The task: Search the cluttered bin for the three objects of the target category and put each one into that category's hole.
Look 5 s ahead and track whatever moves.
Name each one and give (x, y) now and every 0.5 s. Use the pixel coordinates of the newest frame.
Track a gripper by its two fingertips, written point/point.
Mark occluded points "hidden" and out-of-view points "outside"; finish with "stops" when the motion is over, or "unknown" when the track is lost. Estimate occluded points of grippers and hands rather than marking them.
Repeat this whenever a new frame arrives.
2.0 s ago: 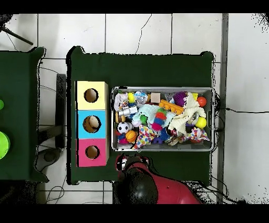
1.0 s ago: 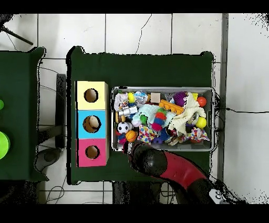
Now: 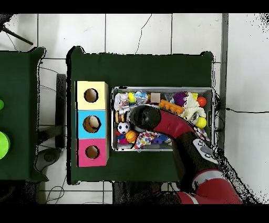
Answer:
white cloth with colorful polka dots: (121, 101) (124, 96) (124, 96) (123, 96) stops
silver robot toy: (128, 110) (133, 106) (136, 105) stops
gripper: (128, 116)/(136, 116) (132, 108)/(140, 108) (133, 108)/(141, 109) (134, 108)/(142, 108) (134, 103)/(142, 103) (125, 99)/(134, 99) (124, 100)/(133, 100) (126, 99)/(134, 99) (129, 91)/(137, 91) stops

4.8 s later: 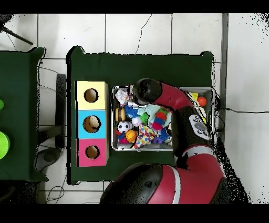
gripper: (131, 90)/(139, 90) (131, 90)/(139, 90) (129, 90)/(137, 90) (120, 87)/(128, 88) (117, 82)/(124, 83) (120, 81)/(120, 81) (120, 79)/(120, 79) (123, 82)/(123, 82) (126, 85)/(126, 85) (126, 87)/(126, 87) (123, 87)/(127, 88)

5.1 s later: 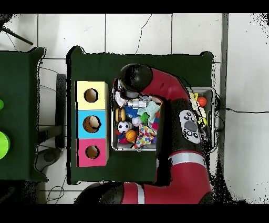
gripper: (124, 87)/(126, 88) (119, 86)/(128, 87) (116, 88)/(124, 89) (120, 88)/(128, 88) (124, 87)/(133, 87) (125, 85)/(134, 86) (126, 84)/(134, 84) (129, 84)/(138, 84) (132, 87)/(133, 87) (131, 87)/(131, 87) (130, 87)/(130, 87)

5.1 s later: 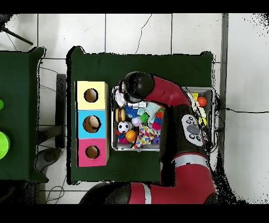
gripper: (130, 88)/(130, 88) (127, 95)/(127, 95) (124, 93)/(124, 93) (125, 83)/(125, 83) (128, 79)/(128, 79) (124, 81)/(133, 82) (124, 83)/(133, 84) (125, 81)/(134, 82) (127, 74)/(136, 74) (125, 73)/(134, 73) (122, 78)/(130, 79)

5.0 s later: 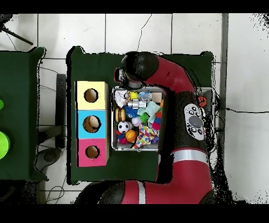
gripper: (122, 78)/(130, 79) (122, 86)/(131, 86) (132, 90)/(140, 91) (132, 98)/(140, 99) (119, 99)/(127, 99) (111, 96)/(119, 96) (115, 95)/(124, 95) (129, 93)/(131, 93) (132, 93)/(132, 93) (131, 93)/(131, 93) (126, 92)/(126, 92)

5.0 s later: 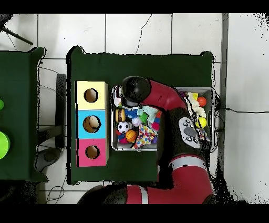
white cloth with colorful polka dots: (121, 96) (120, 96) (118, 93) (113, 85) (113, 82) (110, 81) (101, 81) (94, 82) (93, 82) (95, 83) (97, 81)
gripper: (127, 92)/(127, 92) (121, 90)/(121, 90) (115, 85)/(115, 85) (114, 76)/(114, 76) (113, 72)/(113, 72) (111, 71)/(111, 71) (102, 70)/(102, 70) (95, 68)/(95, 68) (94, 68)/(94, 68) (97, 70)/(97, 70) (100, 69)/(100, 69)

